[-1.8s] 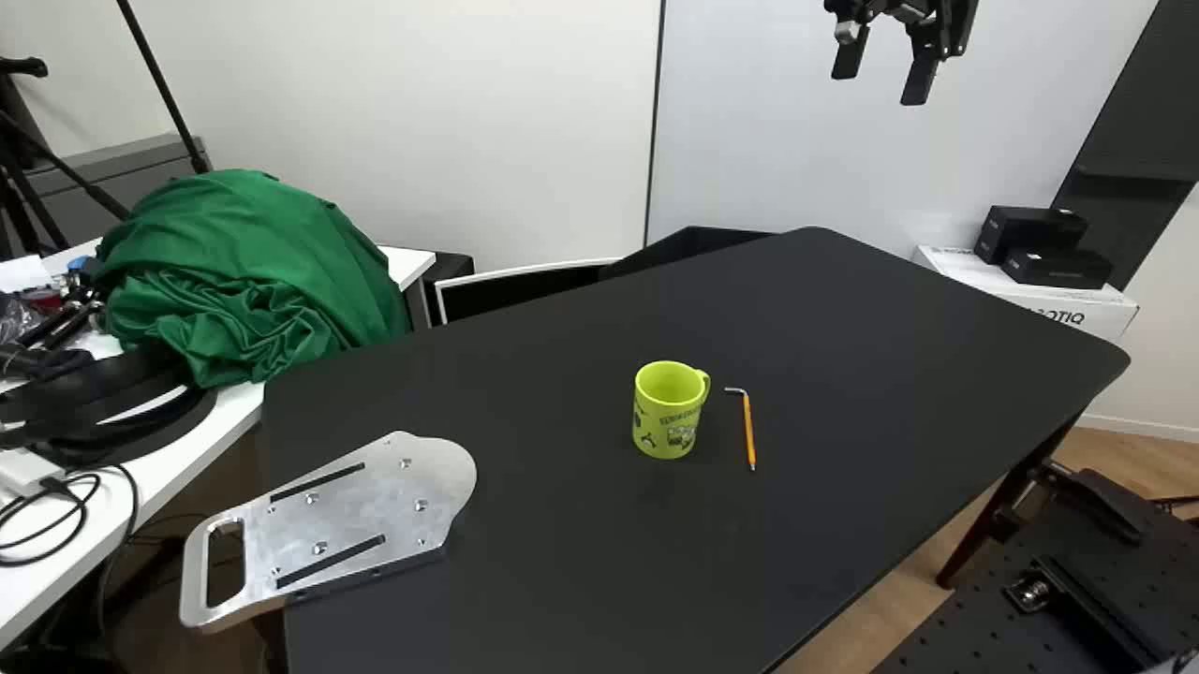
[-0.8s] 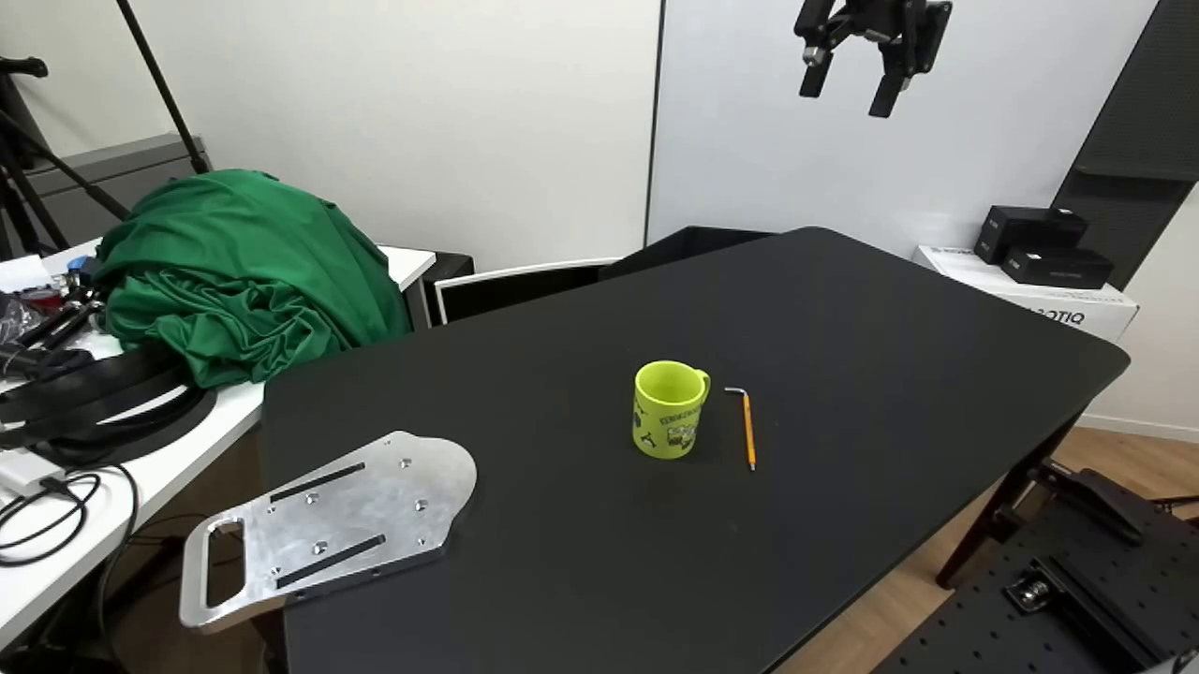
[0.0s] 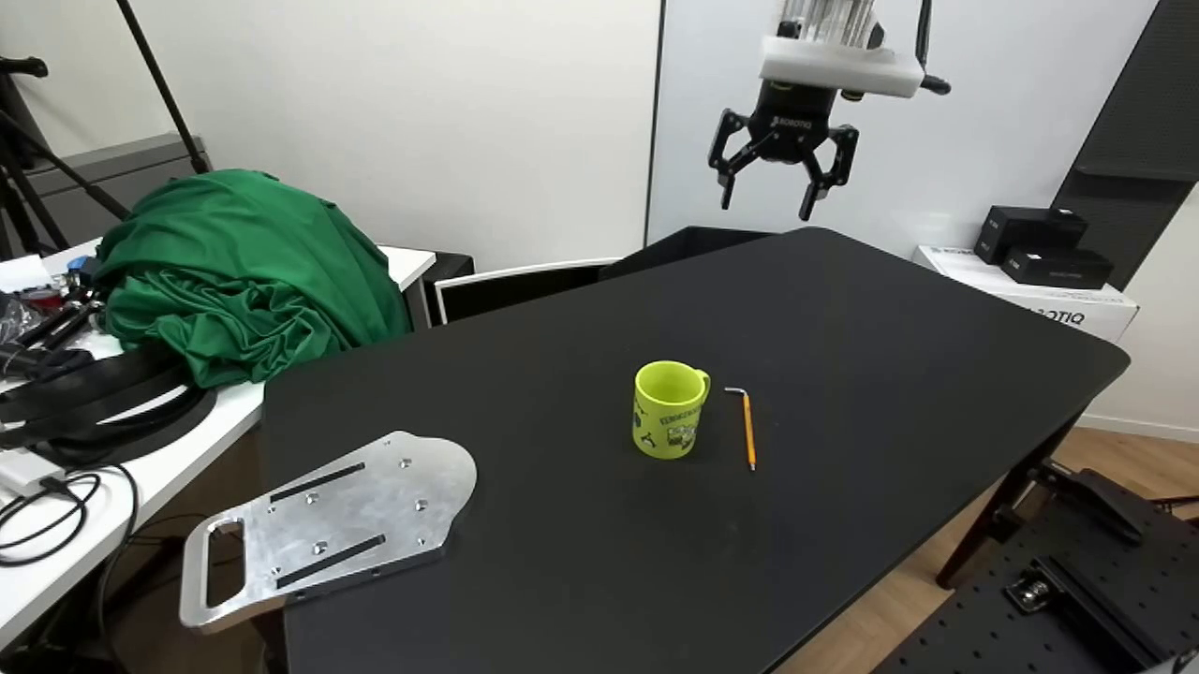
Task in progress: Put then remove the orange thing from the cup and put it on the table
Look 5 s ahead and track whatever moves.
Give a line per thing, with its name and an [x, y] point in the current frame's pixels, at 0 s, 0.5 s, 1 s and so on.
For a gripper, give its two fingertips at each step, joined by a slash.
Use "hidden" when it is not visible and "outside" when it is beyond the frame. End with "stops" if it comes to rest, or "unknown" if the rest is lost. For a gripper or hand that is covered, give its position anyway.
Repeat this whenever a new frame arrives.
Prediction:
gripper: [799, 216]/[727, 205] [798, 288]/[724, 284] [807, 326]/[731, 320] [809, 332]/[732, 327] [812, 338]/[736, 333] [805, 371]/[734, 365] [800, 400]/[731, 395] [793, 422]/[725, 419] [791, 434]/[723, 432] [777, 433]/[713, 428] [765, 431]/[710, 427]

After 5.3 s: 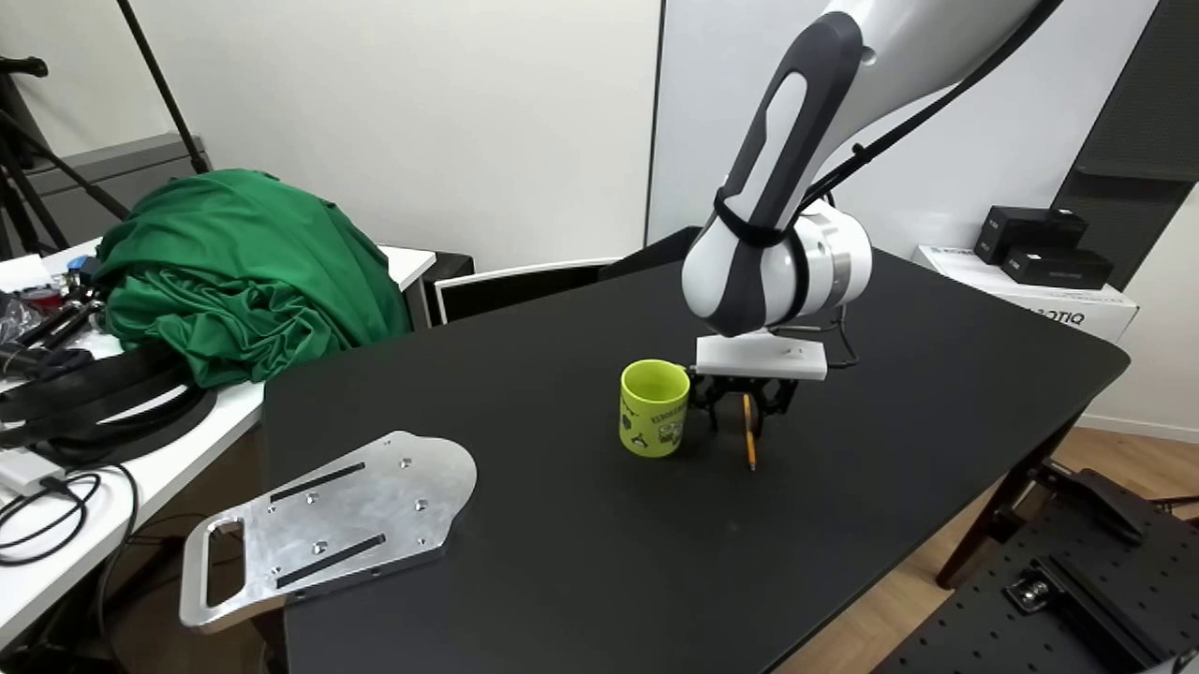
orange hex key: [747, 427] [744, 423] [737, 425] [736, 425] [738, 425] [738, 425] [738, 425] [740, 423] [742, 421] [742, 402] [742, 379]
gripper: [754, 430]/[715, 427] [749, 430]/[739, 429] [747, 429]/[747, 429] [753, 419]/[742, 418] [768, 417]/[724, 415] [775, 421]/[712, 417] [766, 429]/[718, 424] [745, 428]/[731, 426] [744, 425]/[738, 424] [740, 407]/[734, 405] [743, 380]/[737, 379]

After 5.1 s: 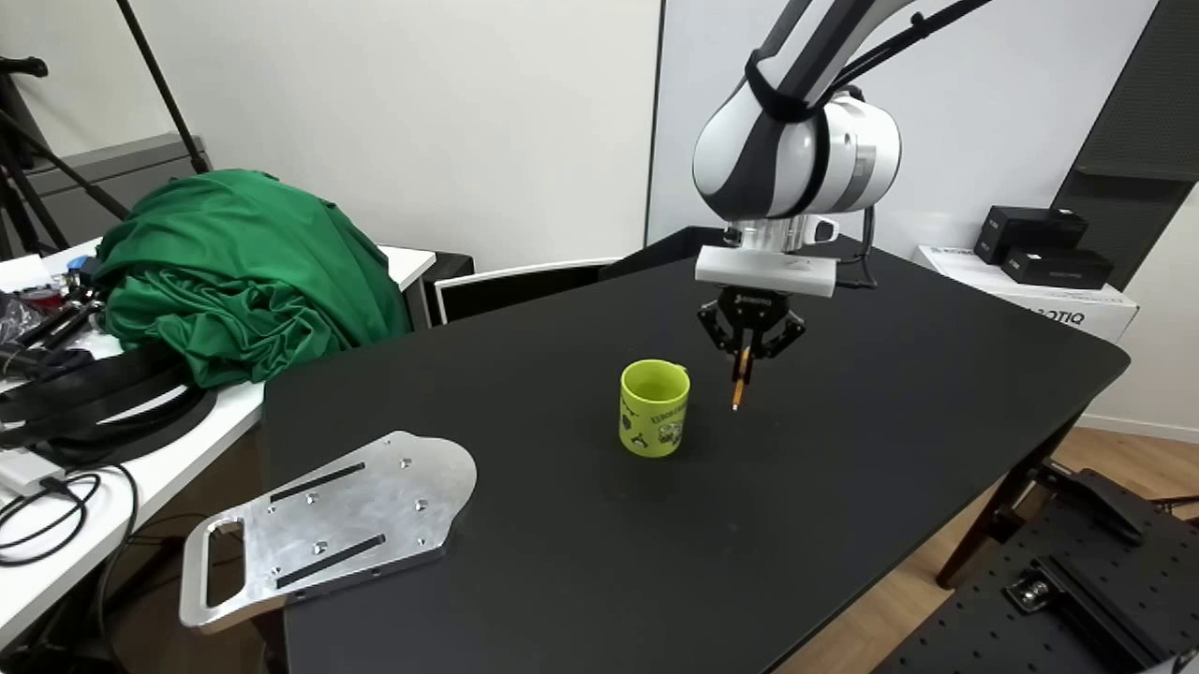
orange hex key: [742, 376] [714, 347] [674, 331] [657, 339] [655, 351] [655, 370] [657, 382] [655, 396] stops
gripper: [744, 378]/[738, 377] [714, 346]/[707, 343] [670, 333]/[664, 330] [656, 340]/[650, 336] [652, 350]/[646, 346] [651, 372]/[645, 368] [658, 374]/[652, 369] [676, 380]/[643, 356] [688, 383]/[633, 345] [676, 394]/[619, 356] [657, 401]/[618, 375]

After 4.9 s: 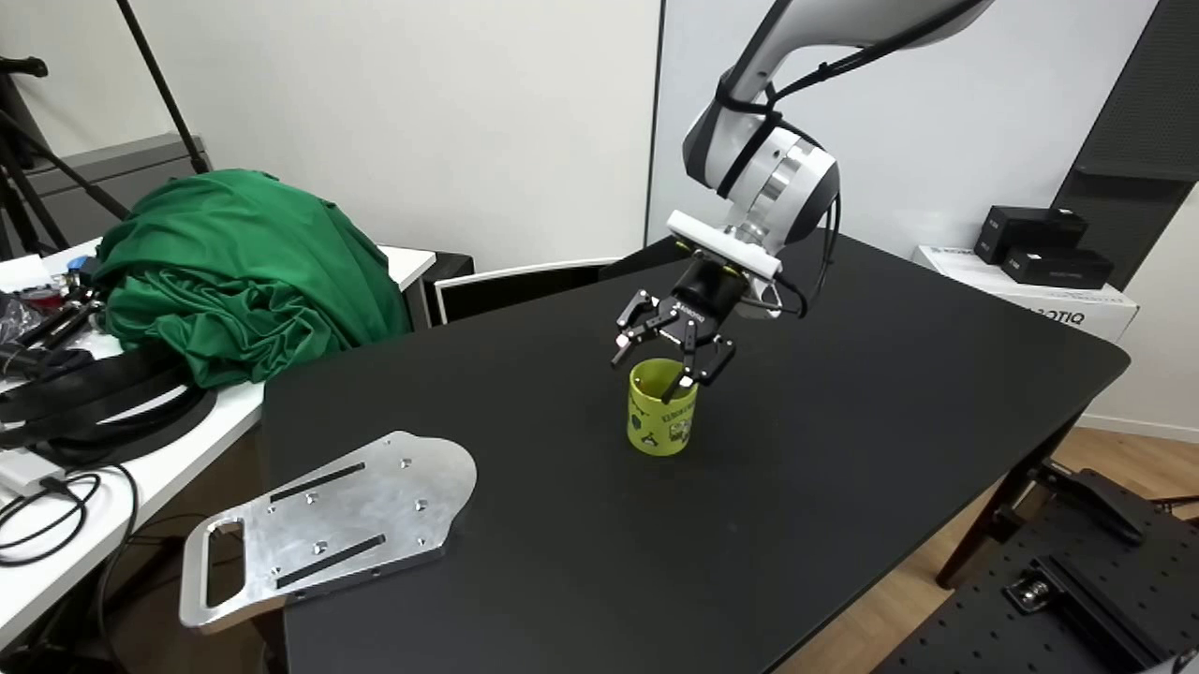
orange hex key: [654, 404] [654, 404] [652, 403] [648, 381] [646, 356] [646, 338] [653, 323] [670, 311] [670, 310] [655, 319] [634, 330]
gripper: [663, 401]/[616, 370] [643, 396]/[627, 385] [638, 392]/[632, 388] [638, 370]/[632, 366] [635, 338]/[629, 334] [632, 318]/[626, 313] [654, 330]/[648, 327] [672, 322]/[666, 320] [686, 316]/[681, 314] [672, 318]/[667, 316] [636, 342]/[631, 341]

